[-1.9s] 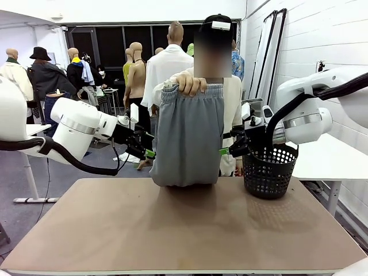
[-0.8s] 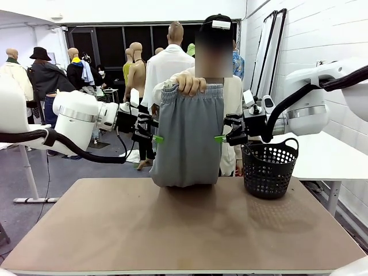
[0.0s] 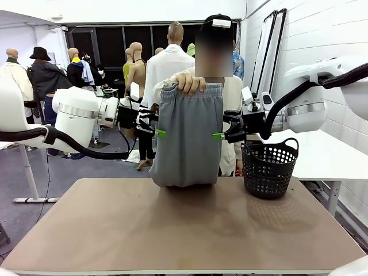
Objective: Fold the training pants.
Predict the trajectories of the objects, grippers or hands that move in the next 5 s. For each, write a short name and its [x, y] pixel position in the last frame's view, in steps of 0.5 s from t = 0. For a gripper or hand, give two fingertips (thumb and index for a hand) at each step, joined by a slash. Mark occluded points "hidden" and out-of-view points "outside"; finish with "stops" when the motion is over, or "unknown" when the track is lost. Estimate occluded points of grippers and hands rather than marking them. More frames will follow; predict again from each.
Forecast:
hand on the left: [197, 90]/[201, 91] [197, 90]/[202, 91] [197, 90]/[202, 91] [197, 90]/[202, 90] [198, 90]/[203, 91] [197, 91]/[203, 91] [197, 91]/[203, 92] [197, 93]/[202, 94] [194, 96]/[199, 98] [193, 93]/[199, 93] [186, 87]/[193, 80]
robot's left gripper: [166, 134]/[165, 120] [168, 132]/[168, 118] [173, 128]/[171, 116] [175, 124]/[174, 114] [180, 121]/[180, 112] [181, 121]/[182, 112] [185, 115]/[185, 108] [186, 113]/[186, 111] [186, 119]/[185, 118] stops
robot's right gripper: [212, 122]/[213, 136] [211, 119]/[212, 133] [207, 114]/[207, 126] [204, 112]/[205, 121] [202, 112]/[202, 121] [199, 110]/[200, 119] [197, 111]/[197, 116] [196, 113]/[196, 114] [195, 116]/[195, 117] stops

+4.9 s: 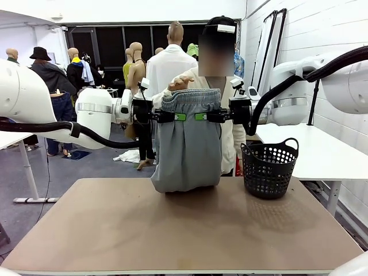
hand on the right: [240, 170]/[243, 176] outside outside outside outside outside outside outside outside [215, 136]/[214, 143] outside

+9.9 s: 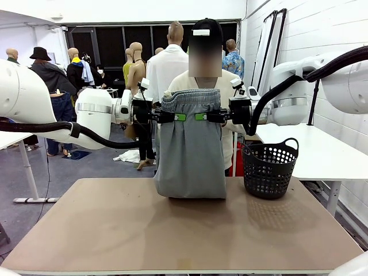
gray training pants: [190, 145] [191, 146] [191, 146] [191, 147] [190, 147] [189, 147] [189, 147] [189, 149] [189, 151] stops
hand on the left: outside outside outside outside outside outside outside [172, 98]/[174, 94] [171, 95]/[173, 91] [171, 92]/[173, 90] [172, 90]/[172, 92]
hand on the right: [216, 120]/[214, 125] outside outside outside outside outside [214, 105]/[216, 107] [213, 99]/[214, 97] [211, 97]/[212, 94] [205, 92]/[204, 89] [199, 90]/[201, 101]

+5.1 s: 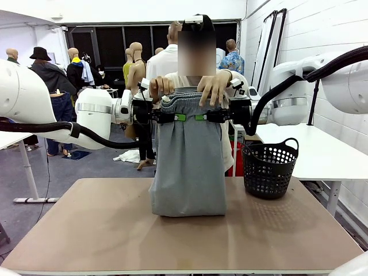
hand on the left: [172, 89]/[172, 92] [186, 90]/[191, 84] [189, 94]/[192, 93] [191, 98]/[193, 102] [192, 98]/[195, 101] stops
hand on the right: [198, 90]/[201, 105] [195, 90]/[202, 102] [196, 93]/[202, 103] [197, 96]/[201, 104] [211, 84]/[214, 81] [222, 89]/[225, 82] [229, 120]/[231, 118] [235, 151]/[238, 154] [239, 170]/[241, 175] stops

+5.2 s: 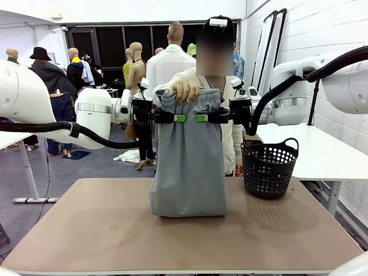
hand on the left: [191, 97]/[195, 99] [191, 97]/[195, 99] [189, 97]/[193, 100] [191, 98]/[195, 101] [191, 100]/[195, 102] [191, 100]/[195, 103] [192, 101]/[195, 104] [192, 102]/[196, 105] [193, 103]/[196, 106] [193, 104]/[196, 107] [194, 106]/[197, 109]
robot's left gripper: [185, 118]/[185, 115] [181, 119]/[181, 114] [174, 124]/[173, 119] [165, 125]/[163, 119] [158, 123]/[156, 117] [157, 124]/[154, 118] [156, 124]/[153, 118] [156, 122]/[153, 115] [156, 122]/[153, 115] [157, 124]/[155, 117] [161, 125]/[159, 118]
robot's right gripper: [197, 116]/[197, 118] [201, 113]/[201, 118] [208, 114]/[208, 118] [218, 115]/[217, 119] [225, 114]/[223, 118] [230, 114]/[228, 117] [228, 115]/[226, 118] [224, 115]/[223, 119] [222, 118]/[221, 122] stops

